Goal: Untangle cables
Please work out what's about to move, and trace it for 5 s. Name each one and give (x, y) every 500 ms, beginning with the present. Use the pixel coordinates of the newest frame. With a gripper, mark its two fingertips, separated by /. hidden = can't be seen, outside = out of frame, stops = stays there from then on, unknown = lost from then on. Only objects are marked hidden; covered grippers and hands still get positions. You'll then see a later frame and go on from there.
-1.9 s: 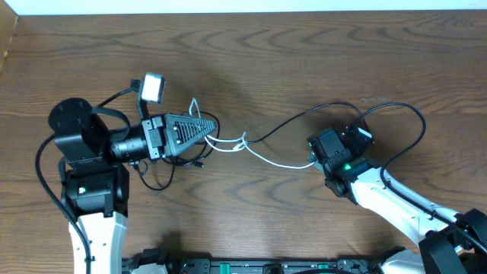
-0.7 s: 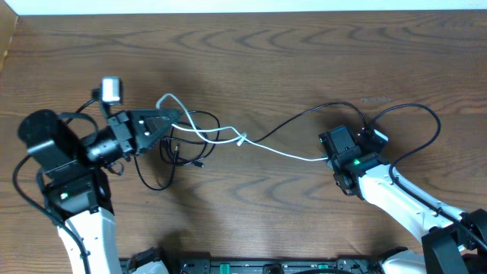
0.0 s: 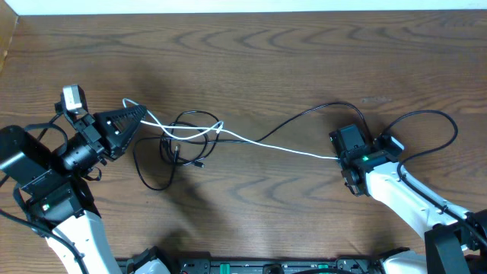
white cable: (210, 132) (221, 145) (232, 158) (238, 168) stops
robot's left gripper: (144, 109)/(144, 109) (164, 122)/(164, 122) (214, 145)/(215, 144) (228, 165)/(235, 161) (233, 181)/(249, 173) (225, 183)/(243, 173) (185, 193)/(206, 180) (182, 193)/(203, 181) (178, 192)/(199, 180) (166, 189)/(191, 175) (171, 186)/(185, 178)
robot's right gripper: (355, 154)/(383, 179) (295, 138)/(326, 143) (280, 141)/(299, 137) (283, 143)/(301, 141) (282, 144)/(302, 143) (265, 154)/(289, 148) (261, 156)/(288, 149) (261, 155)/(288, 148) (262, 155)/(289, 148) (262, 155)/(289, 148) (256, 155)/(283, 147)

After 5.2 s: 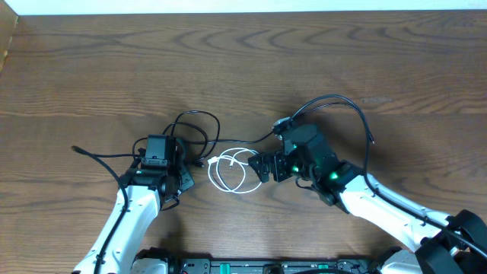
robot's right gripper: (250, 160)/(278, 150) (245, 161)/(271, 150) (258, 157)/(258, 157) (262, 154)/(262, 154) (246, 150)/(248, 149) (244, 157)/(256, 153) (235, 162)/(264, 153) (239, 168)/(269, 159) stops

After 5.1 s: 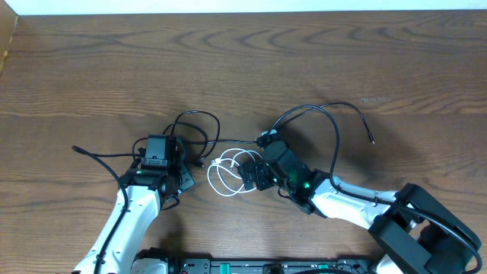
white cable: (234, 170) (234, 170) (234, 170) (234, 170) (234, 170) (235, 170) (235, 169) (236, 167) (239, 167) (245, 167) (246, 166)
robot's right gripper: (239, 168)/(269, 159) (239, 168)/(269, 159) (239, 168)/(269, 159) (239, 168)/(269, 159) (237, 165)/(267, 156) (243, 156)/(248, 154) (223, 169)/(234, 159) (230, 173)/(230, 173) (259, 159)/(259, 159) (238, 165)/(269, 144) (217, 180)/(243, 163)

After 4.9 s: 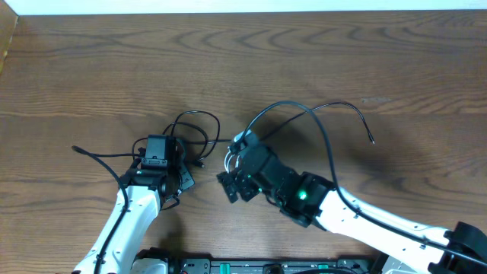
white cable: (246, 166) (248, 166) (248, 166) (249, 165) (252, 161) (294, 119) (368, 111) (410, 119) (425, 126) (423, 129) (420, 132)
robot's right gripper: (219, 177)/(250, 157) (218, 177)/(226, 172) (218, 175)/(229, 168) (221, 174)/(232, 168) (230, 167)/(230, 167) (264, 122)/(264, 122) (400, 91)/(400, 91) (475, 100)/(475, 100) outside (441, 104)/(465, 116) (432, 106)/(450, 115)

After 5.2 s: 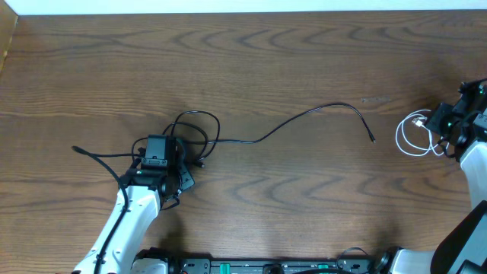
white cable: (419, 133) (418, 133) (428, 138) (438, 143) (441, 143) stops
robot's right gripper: (436, 113)/(440, 115) (428, 126)/(435, 130) (454, 146)/(454, 146) (440, 129)/(474, 153) (352, 113)/(386, 124) (294, 139)/(326, 142) (262, 167)/(292, 162) (251, 181)/(281, 173) stops

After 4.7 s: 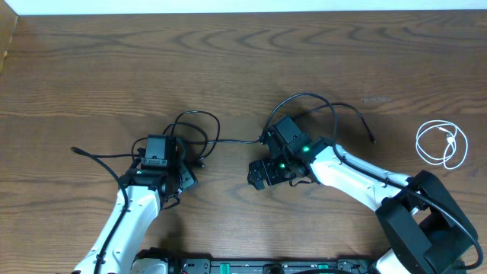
black cable: (219, 141) (219, 141) (219, 141) (219, 141) (219, 141) (219, 141) (220, 143) (224, 153) (231, 161) (235, 165) (235, 165)
robot's left gripper: (168, 186)/(188, 174) (168, 186)/(188, 174) (177, 184)/(178, 183) (174, 143)/(175, 142) (176, 130)/(178, 129) (182, 139)/(183, 138) (191, 161)/(192, 161) (201, 172)/(202, 172) (219, 182)/(220, 181) (222, 180)/(224, 180) (219, 176)/(228, 174)

